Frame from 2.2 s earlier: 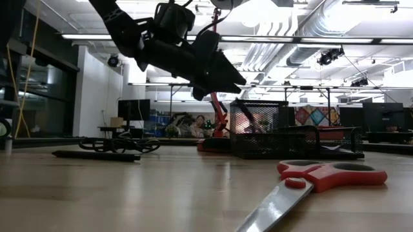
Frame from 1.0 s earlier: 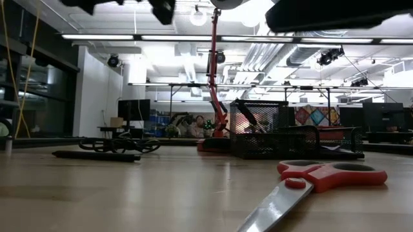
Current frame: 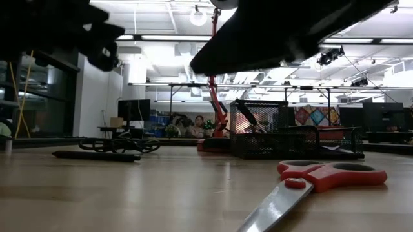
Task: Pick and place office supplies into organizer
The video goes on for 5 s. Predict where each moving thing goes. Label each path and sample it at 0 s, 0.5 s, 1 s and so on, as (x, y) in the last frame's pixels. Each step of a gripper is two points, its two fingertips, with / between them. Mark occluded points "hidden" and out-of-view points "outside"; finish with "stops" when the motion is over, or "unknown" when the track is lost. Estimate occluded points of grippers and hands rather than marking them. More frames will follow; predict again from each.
black pen: (96, 156) (96, 156) (96, 156) (96, 156) (96, 156) (98, 153) (114, 150) (138, 128) (144, 103) (139, 84) (136, 82)
robot's left gripper: (123, 21)/(108, 8) (111, 21)/(93, 5) (110, 20)/(91, 4) (110, 18)/(91, 3) (110, 19)/(91, 2) (110, 20)/(91, 4) (108, 28)/(90, 13) (102, 59)/(86, 42) (104, 45)/(89, 24) (99, 77)/(85, 59) (98, 78)/(83, 59)
robot's right gripper: (194, 68)/(203, 71) (155, 110)/(164, 109) (136, 132)/(145, 132) (119, 138)/(130, 139) (111, 167)/(123, 162) (120, 172)/(122, 171) (132, 158)/(133, 158) (175, 124)/(175, 124) (177, 90)/(177, 90) (170, 72)/(170, 72) (171, 75)/(171, 75)

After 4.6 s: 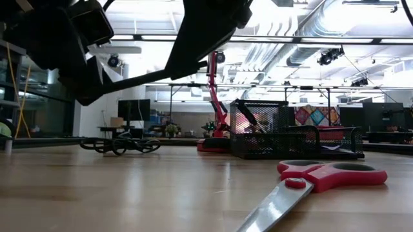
robot's left gripper: (99, 77)/(84, 59) (98, 83)/(84, 65) (97, 98)/(82, 80) (91, 87)/(83, 78) (93, 87)/(90, 84) (112, 92)/(110, 90) (110, 8)/(108, 5) outside outside outside outside
robot's right gripper: (171, 74)/(171, 74) (170, 74)/(170, 74) (169, 73)/(169, 74) (160, 71)/(160, 71) (159, 70)/(161, 70) outside outside outside outside outside outside

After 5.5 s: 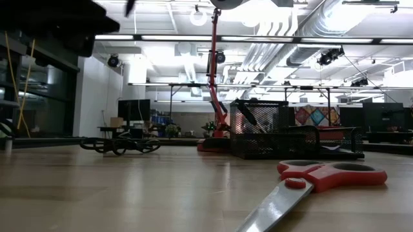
black pen: (131, 4) (196, 13) (208, 35) (196, 59) (225, 62) (242, 73) (260, 84) (269, 117) (254, 119) (252, 124) (252, 124)
robot's left gripper: (118, 16)/(105, 3) (120, 24)/(106, 7) (120, 24)/(105, 7) (120, 26)/(105, 10) (119, 27)/(105, 12) (119, 27)/(104, 11) (120, 25)/(105, 8) (119, 25)/(104, 9) (119, 28)/(104, 12) (102, 16)/outside (87, 72)/(45, 46)
robot's right gripper: outside outside outside (201, 26)/(204, 26) (219, 19)/(221, 19) (260, 16)/(261, 17) (263, 52)/(264, 52) (263, 88)/(264, 88) (246, 78)/(255, 79) (249, 46)/(257, 53) (267, 20)/(272, 33)

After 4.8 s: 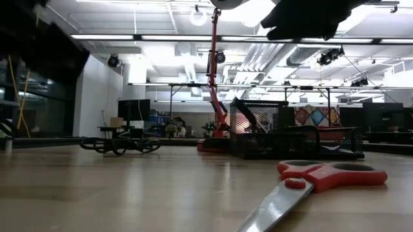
black pen: hidden hidden hidden hidden hidden (135, 210) (151, 143) (166, 77) (175, 37) hidden hidden
red-handled scissors: (306, 189) (306, 189) (306, 189) (306, 189) (306, 187) (306, 185) (304, 183) (301, 181) stops
robot's left gripper: (83, 43)/(41, 13) (9, 51)/outside (5, 67)/outside outside outside (15, 198)/outside (71, 109)/(66, 110) (122, 24)/(121, 23) (155, 25)/(154, 25) outside outside
robot's right gripper: (260, 26)/(266, 37) (273, 30)/(279, 41) (274, 33)/(280, 44) (275, 35)/(281, 46) (275, 47)/(281, 56) (273, 47)/(280, 56) (270, 52)/(278, 59) (270, 54)/(279, 60) (311, 2)/(307, 21) outside outside

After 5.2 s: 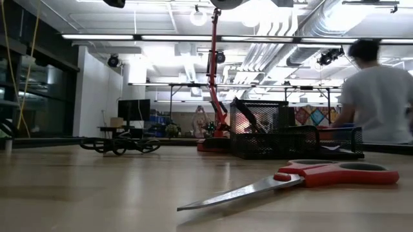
black pen: hidden hidden hidden (206, 5) (223, 7) (243, 27) (255, 62) (262, 103) (258, 116) (255, 121) (254, 123)
robot's left gripper: outside outside outside (170, 15)/(172, 11) outside outside outside outside outside outside outside
robot's right gripper: outside outside outside outside outside (271, 9)/(272, 11) (263, 33)/(264, 34) (264, 79)/(266, 79) (254, 84)/(262, 84) (248, 59)/(257, 62) (238, 35)/(245, 41)

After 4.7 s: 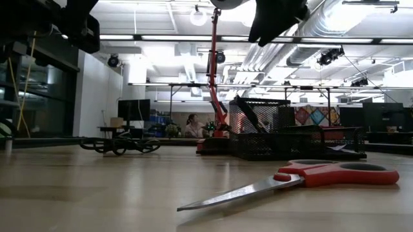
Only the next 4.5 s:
robot's left gripper: outside outside outside (123, 31)/(108, 13) (135, 45)/(125, 28) (174, 72)/(172, 64) (198, 97)/(199, 91) (198, 101)/(200, 100) (197, 128)/(199, 128) (195, 143)/(195, 145)
robot's right gripper: (250, 43)/(259, 46) (225, 66)/(228, 69) (207, 94)/(206, 94) (196, 35)/(193, 42) outside outside outside outside outside outside

